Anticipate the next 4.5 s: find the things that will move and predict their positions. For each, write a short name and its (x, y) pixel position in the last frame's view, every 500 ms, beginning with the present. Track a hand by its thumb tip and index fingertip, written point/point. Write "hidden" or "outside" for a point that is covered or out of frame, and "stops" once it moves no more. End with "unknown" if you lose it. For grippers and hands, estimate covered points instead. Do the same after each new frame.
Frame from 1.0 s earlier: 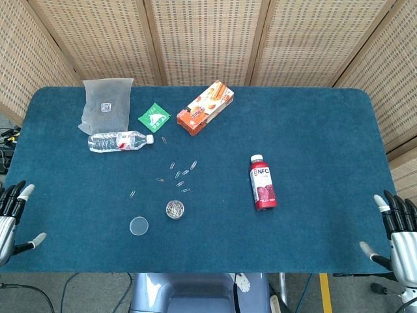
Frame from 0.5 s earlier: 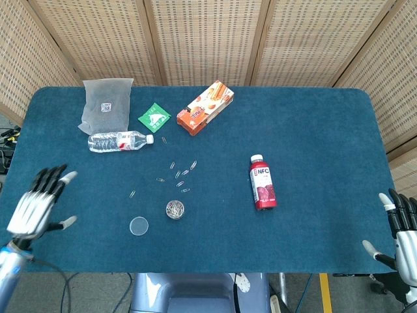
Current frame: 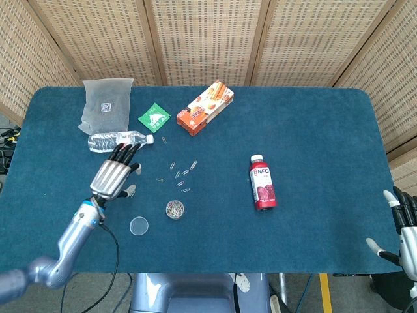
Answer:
small metal paper clip: (160, 180) (160, 180) (160, 180) (160, 180) (159, 182) (155, 182) (159, 187) (167, 203) (170, 209) (173, 209)
left robot hand: (135, 186)/(139, 173) (151, 184)/(154, 177) (154, 182)/(157, 175) (158, 183)/(160, 177) (157, 184)/(159, 179) (154, 184)/(155, 180) (158, 188)/(159, 184) (166, 204)/(168, 200) (164, 208)/(169, 196) (152, 198)/(169, 156)

